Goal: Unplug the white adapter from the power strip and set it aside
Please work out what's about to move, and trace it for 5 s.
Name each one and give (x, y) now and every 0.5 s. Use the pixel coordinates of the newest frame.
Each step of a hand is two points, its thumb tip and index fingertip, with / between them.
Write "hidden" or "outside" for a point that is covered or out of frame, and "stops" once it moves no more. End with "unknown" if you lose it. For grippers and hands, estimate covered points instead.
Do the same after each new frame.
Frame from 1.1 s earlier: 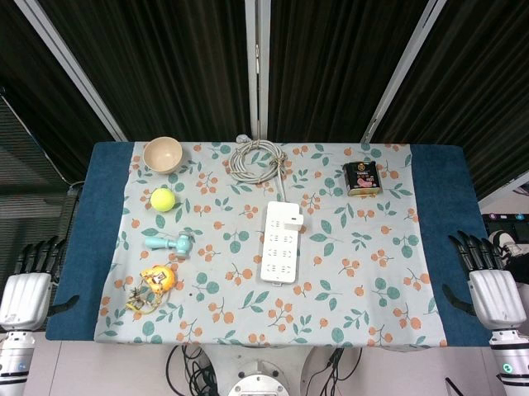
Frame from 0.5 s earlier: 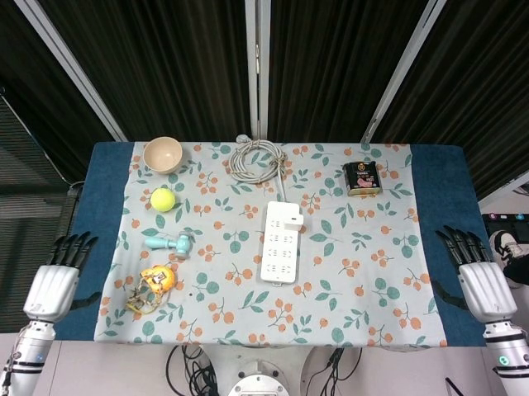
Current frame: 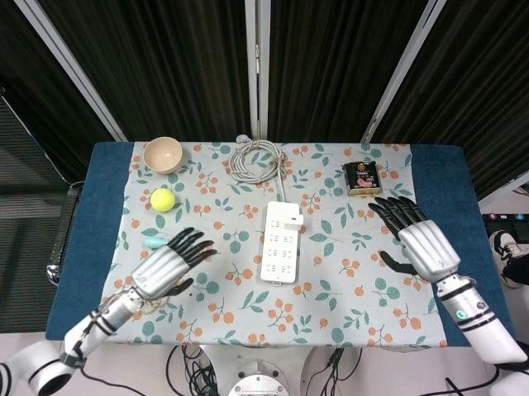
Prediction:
white adapter: (293, 221) (293, 221) (293, 221) (293, 221) (293, 221) (293, 221) (293, 221) (296, 220) (302, 215) (322, 219) (321, 239)
left robot hand: (193, 280)/(217, 252) (244, 285)/(271, 262) (253, 285)/(279, 264) (257, 286)/(283, 266) (258, 287)/(284, 267) (258, 287)/(283, 267) (259, 289)/(283, 267) (260, 289)/(283, 267) (259, 289)/(283, 267) (250, 282)/(272, 259) (221, 261)/(238, 231)
right robot hand: (381, 252)/(369, 205) (333, 238)/(319, 194) (301, 236)/(286, 196) (293, 236)/(277, 201) (293, 233)/(281, 208) (291, 229)/(282, 215) (289, 228)/(281, 217) (292, 228)/(285, 217) (301, 220)/(295, 209) (323, 223)/(317, 211) (326, 239)/(320, 223)

